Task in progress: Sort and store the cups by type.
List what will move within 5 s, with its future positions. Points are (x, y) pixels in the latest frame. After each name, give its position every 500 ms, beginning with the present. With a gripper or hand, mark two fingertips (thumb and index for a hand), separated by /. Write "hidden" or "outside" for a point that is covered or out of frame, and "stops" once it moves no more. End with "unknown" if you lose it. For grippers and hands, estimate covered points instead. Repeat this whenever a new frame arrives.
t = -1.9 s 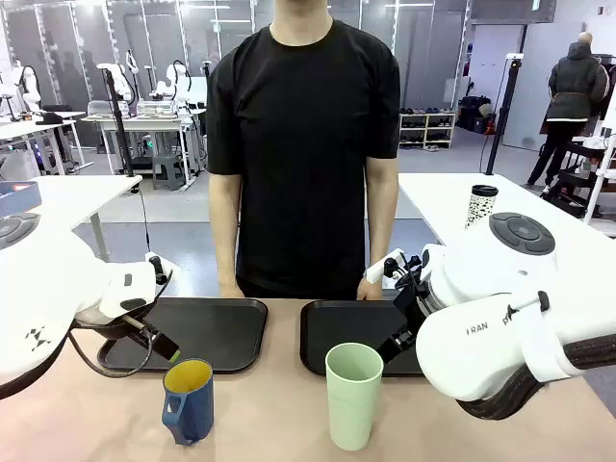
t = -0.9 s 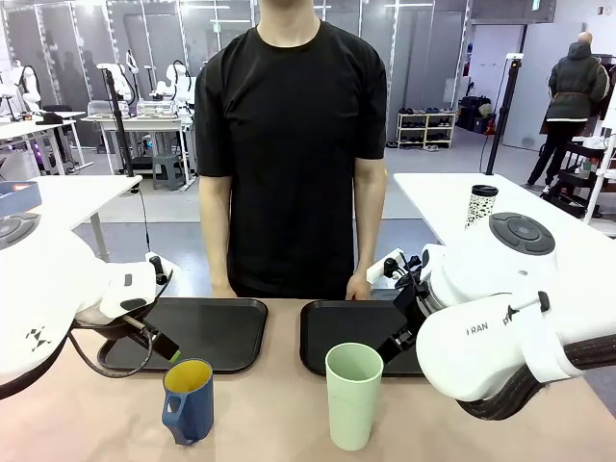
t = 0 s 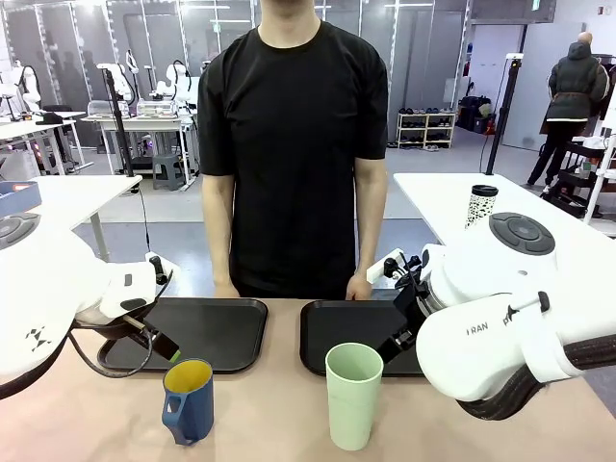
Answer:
hand on the left: (239, 304)/(232, 320) (241, 303)/(233, 319) (241, 303)/(233, 319) (240, 304)/(232, 319) (239, 304)/(232, 320) (238, 305)/(231, 320) (237, 305)/(231, 320) (234, 305)/(228, 320) (229, 304)/(222, 320) (219, 304)/(212, 319) (213, 304)/(205, 319)
hand on the right: (347, 301)/(356, 315) (346, 301)/(354, 315) (346, 301)/(354, 315) (344, 301)/(353, 315) (343, 301)/(352, 315) (342, 301)/(352, 315) (341, 301)/(351, 314) (335, 292)/(348, 311) (324, 271)/(343, 304) (312, 256)/(336, 297) (306, 254)/(328, 293)
robot's left gripper: (174, 356)/(144, 335) (174, 356)/(144, 335) (184, 313)/(151, 292) (187, 272)/(150, 248) (178, 276)/(142, 253) (119, 302)/(82, 290) (126, 306)/(89, 298) stops
robot's right gripper: (415, 332)/(383, 356) (416, 332)/(383, 356) (432, 265)/(395, 289) (445, 216)/(402, 246) (455, 229)/(412, 257) (500, 277)/(457, 294) (492, 291)/(451, 304) stops

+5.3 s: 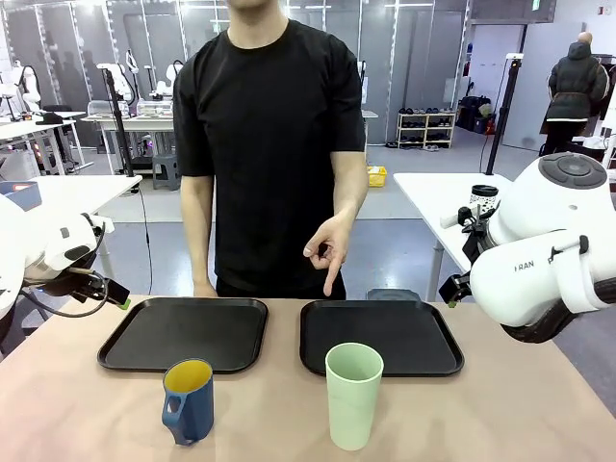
hand on the left: (218, 304)/(211, 320) (230, 306)/(223, 321) stops
robot's right gripper: (491, 290)/(450, 303) (489, 269)/(462, 297) (516, 247)/(517, 285) (509, 258)/(518, 295) (504, 264)/(513, 301) (475, 315)/(489, 354) (440, 347)/(456, 387) (422, 359)/(434, 397) (420, 362)/(429, 401) (406, 376)/(416, 416) (402, 368)/(414, 407)

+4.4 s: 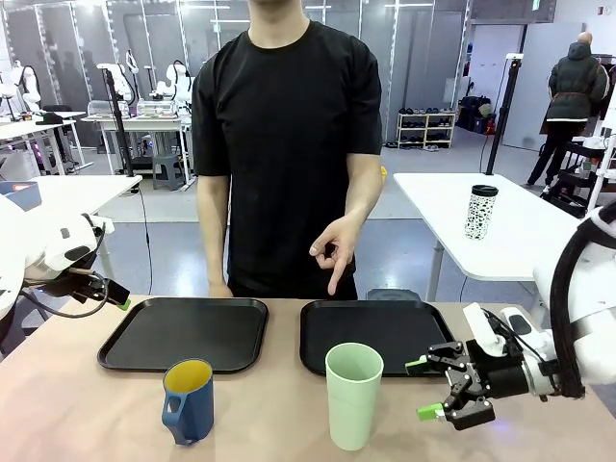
light green tumbler: (353, 396) (353, 396) (353, 396) (353, 396) (353, 396) (353, 396) (347, 398) (344, 400) (340, 400) stops
hand on the right: (312, 252)/(331, 294) (311, 253)/(331, 294) (311, 253)/(330, 294) (310, 253)/(329, 294) (309, 252)/(327, 293) (308, 251)/(326, 292) (308, 252)/(326, 294) (308, 254)/(327, 295) (307, 256)/(326, 297) (307, 257)/(326, 298) (323, 275)/(337, 298)
robot's right gripper: (407, 371)/(417, 411) (403, 373)/(415, 412) (403, 375)/(415, 413) (394, 377)/(405, 416) (376, 379)/(388, 417) (360, 384)/(373, 422) (348, 388)/(360, 425) (332, 389)/(343, 425) (322, 391)/(334, 427) (314, 402)/(323, 428) (316, 398)/(326, 430)

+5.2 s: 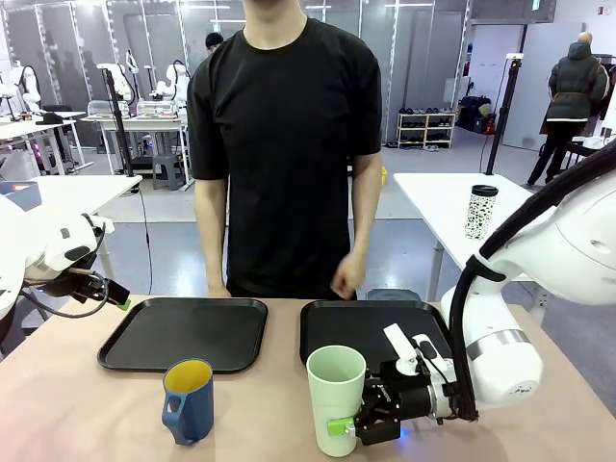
light green tumbler: (336, 399) (347, 377) (353, 363) (353, 364) (353, 364) (353, 364) (353, 364) (346, 354) (316, 329) (269, 307) (236, 299)
hand on the left: (232, 307)/(225, 322) (234, 306)/(227, 321) (230, 292)/(221, 304) (218, 247)/(208, 256) (212, 231)/(192, 253) (212, 252)/(186, 286) (216, 259)/(190, 293) (226, 263)/(200, 296) (234, 266)/(208, 299) (237, 268)/(212, 301) (237, 269)/(213, 301)
hand on the right: (333, 287)/(344, 297) (342, 295)/(351, 306) (346, 300)/(354, 313) (346, 301)/(354, 315) (342, 299)/(351, 310) (338, 290)/(343, 301) (334, 291)/(339, 301) (340, 295)/(346, 305) (352, 296)/(358, 309) stops
robot's right gripper: (315, 394)/(325, 426) (328, 361)/(335, 395) (332, 358)/(339, 392) (332, 358)/(339, 393) (332, 358)/(339, 393) (332, 358)/(339, 393) (332, 358)/(339, 393) (330, 355)/(337, 389) (302, 323)/(302, 351) (257, 303)/(252, 327) (228, 293)/(219, 314)

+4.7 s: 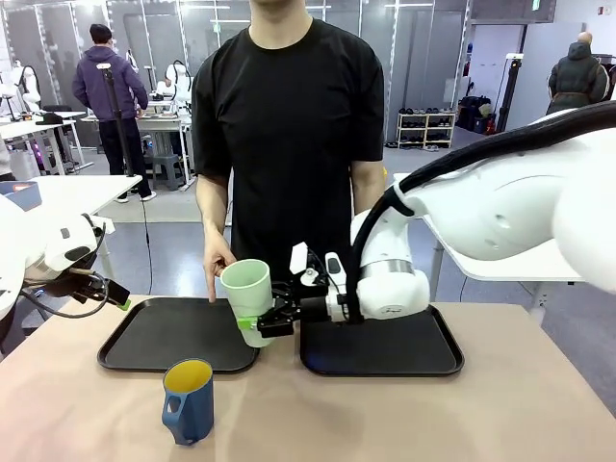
light green tumbler: (250, 301) (227, 297) (204, 294) (202, 298) (201, 303) stops
hand on the left: (237, 269)/(213, 301) (237, 269)/(213, 301) (238, 269)/(214, 301) (238, 269)/(214, 301) (239, 269)/(214, 301) (239, 269)/(215, 301) (239, 269)/(215, 301) (237, 280)/(221, 300) (233, 292)/(225, 303) (231, 294)/(224, 308) (231, 295)/(224, 309)
robot's right gripper: (244, 300)/(237, 322) (219, 292)/(209, 313) (201, 292)/(188, 311) (198, 294)/(184, 310) (198, 301)/(183, 316) (200, 303)/(185, 320) (202, 302)/(185, 320) (209, 306)/(192, 323) (223, 310)/(206, 327) (245, 309)/(230, 327) (260, 310)/(245, 329)

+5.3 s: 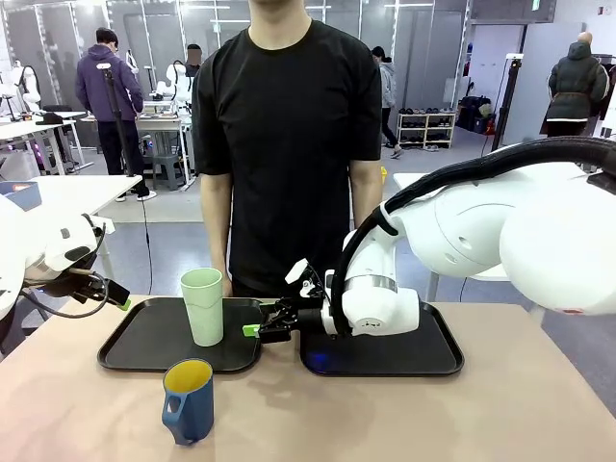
hand on the left: (231, 295)/(224, 309) (232, 295)/(224, 309) (233, 295)/(225, 309) (234, 293)/(226, 307) (211, 137)/(200, 128) (210, 159)/(188, 168) (222, 272)/(186, 318) (223, 277)/(187, 322) (224, 281)/(188, 327) (234, 280)/(199, 324) (242, 278)/(207, 321)
hand on the right: (349, 298)/(357, 312) (351, 298)/(359, 312) (352, 298)/(360, 312) (350, 298)/(359, 312) (352, 299)/(360, 312) (348, 296)/(355, 308) (343, 293)/(349, 303) (345, 295)/(350, 305) (346, 297)/(352, 308) (355, 299)/(361, 310) (361, 300)/(368, 312)
robot's left gripper: (126, 306)/(89, 297) (126, 306)/(89, 297) (126, 306)/(89, 297) (126, 306)/(89, 297) (126, 306)/(89, 298) (126, 306)/(89, 298) (126, 306)/(89, 298) (126, 306)/(89, 298) (126, 306)/(89, 298) (102, 308)/(74, 286) (48, 346)/(59, 306)
robot's right gripper: (259, 311)/(244, 330) (259, 311)/(244, 330) (271, 309)/(256, 332) (336, 318)/(326, 350) (427, 348)/(425, 386) (470, 336)/(476, 376) stops

